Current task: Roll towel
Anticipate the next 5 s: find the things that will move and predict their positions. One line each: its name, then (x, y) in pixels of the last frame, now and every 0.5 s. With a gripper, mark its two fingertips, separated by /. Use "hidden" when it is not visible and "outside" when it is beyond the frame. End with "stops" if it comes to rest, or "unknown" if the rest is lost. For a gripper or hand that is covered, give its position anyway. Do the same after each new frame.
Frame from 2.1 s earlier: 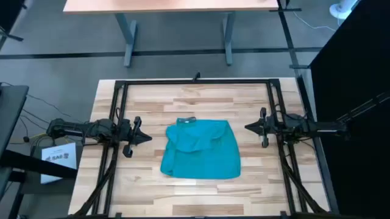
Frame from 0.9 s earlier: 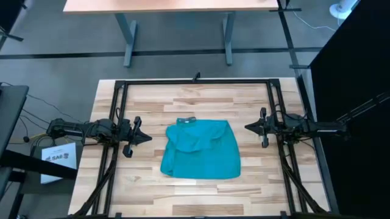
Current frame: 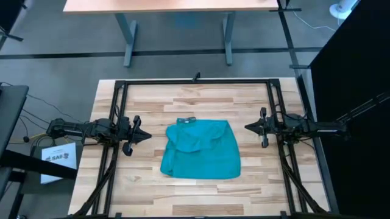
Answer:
robot's left gripper: (152, 136)/(152, 136) (152, 127)/(152, 127) (152, 127)/(152, 127) (152, 130)/(152, 130) (153, 130)/(153, 130) (152, 130)/(152, 130) (159, 127)/(159, 129) (168, 141)/(167, 146) (175, 141)/(173, 145) (177, 135)/(175, 140) (175, 137)/(174, 139)
robot's right gripper: (245, 127)/(245, 126) (246, 116)/(246, 116) (223, 128)/(222, 125) (219, 139)/(218, 136) (218, 141)/(217, 138) (219, 135)/(219, 135) (219, 132)/(219, 132) stops

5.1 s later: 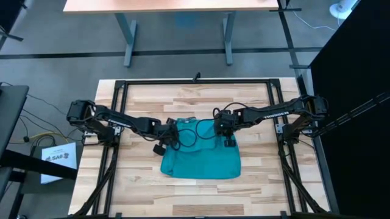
teal towel: (200, 150) (200, 150) (200, 142) (200, 130) (199, 117) (198, 116) (199, 127) (199, 136) (197, 149) (196, 164) (197, 169)
robot's left gripper: (174, 138)/(174, 139) (176, 129)/(176, 129) (170, 105)/(170, 105) (171, 90)/(171, 90) (164, 74)/(164, 74) (168, 81)/(168, 81) (163, 108)/(163, 108) (166, 140)/(166, 140) (160, 179)/(160, 179) (160, 215)/(160, 215) outside
robot's right gripper: (220, 132)/(220, 132) (220, 124)/(220, 124) (225, 100)/(225, 100) (229, 84)/(229, 84) (231, 70)/(231, 70) (227, 69)/(227, 69) (230, 100)/(230, 100) (236, 136)/(236, 136) (234, 164)/(234, 164) (234, 195)/(234, 195) (246, 217)/(246, 217)

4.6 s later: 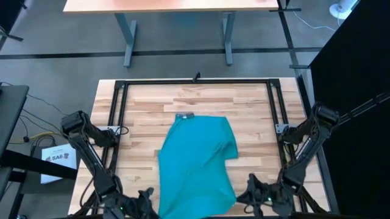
teal towel: (196, 167) (197, 170) (198, 170) (200, 161) (199, 156) (199, 153) (199, 151) stops
robot's left gripper: outside outside outside (168, 171)/(168, 171) (167, 142)/(167, 142) (167, 125)/(167, 125) (164, 120)/(164, 121) (167, 129)/(168, 131) (171, 133)/(172, 136) stops
robot's right gripper: (236, 200)/(236, 200) outside (244, 206)/(244, 206) (240, 159)/(240, 159) (242, 135)/(242, 135) (240, 122)/(240, 122) (235, 120)/(236, 120) (230, 124)/(231, 122) (230, 130)/(230, 126) (227, 124)/(227, 124) (233, 111)/(234, 111)

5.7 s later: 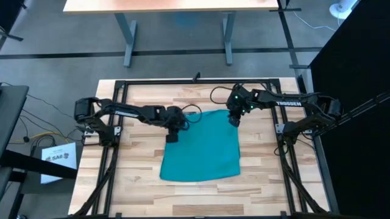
robot's left gripper: (181, 125)/(181, 129) (181, 127)/(181, 127) (178, 120)/(178, 120) (180, 121)/(180, 125) (181, 118)/(181, 118) (176, 108)/(176, 108) (174, 118)/(174, 122) (168, 148)/(168, 151) (164, 162)/(164, 166) (161, 165)/(162, 169) (173, 129)/(174, 132)
robot's right gripper: (228, 117)/(229, 113) (229, 117)/(231, 114) (230, 118)/(231, 114) (230, 118)/(231, 114) (231, 119)/(233, 115) (231, 119)/(233, 116) (229, 134)/(229, 130) (238, 160)/(238, 156) (236, 167)/(236, 163) (241, 170)/(240, 165) (226, 136)/(227, 133)

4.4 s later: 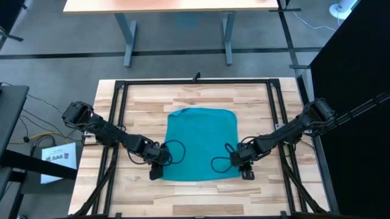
robot's left gripper: (160, 165)/(161, 168) (173, 138)/(174, 142) (176, 118)/(177, 121) (175, 108)/(176, 110) (173, 117)/(174, 119) (170, 157)/(170, 161) (166, 170)/(166, 174) (165, 170)/(164, 175) (163, 171)/(162, 175) (164, 178)/(163, 182) (163, 171)/(162, 176)
robot's right gripper: (241, 170)/(240, 165) (228, 147)/(229, 143) (225, 123)/(226, 120) (225, 125)/(227, 121) (224, 137)/(225, 133) (229, 161)/(228, 156) (233, 175)/(231, 167) (223, 182)/(223, 174) (227, 182)/(228, 176) (227, 184)/(227, 178) (228, 185)/(228, 178)

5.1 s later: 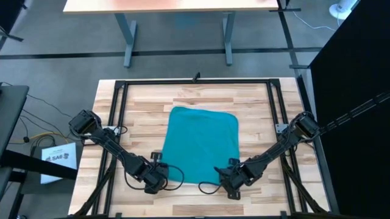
teal towel: (201, 147) (204, 152) (210, 160) (211, 155) (212, 155) (212, 153) stops
robot's left gripper: (162, 171)/(162, 175) (163, 176)/(163, 176) (165, 179)/(165, 179) (172, 163)/(172, 163) (174, 153)/(174, 153) (175, 152)/(175, 152) (177, 156)/(176, 160) (176, 158)/(175, 162) (172, 157)/(172, 160) (180, 153)/(180, 157) (180, 152)/(180, 155)
robot's right gripper: (229, 185)/(229, 179) (230, 189)/(230, 189) (230, 201)/(230, 201) (234, 191)/(234, 191) (239, 180)/(239, 180) (239, 175)/(239, 175) (236, 183)/(236, 181) (238, 185)/(239, 183) (248, 181)/(250, 178) (244, 178)/(245, 175) (234, 183)/(234, 181)

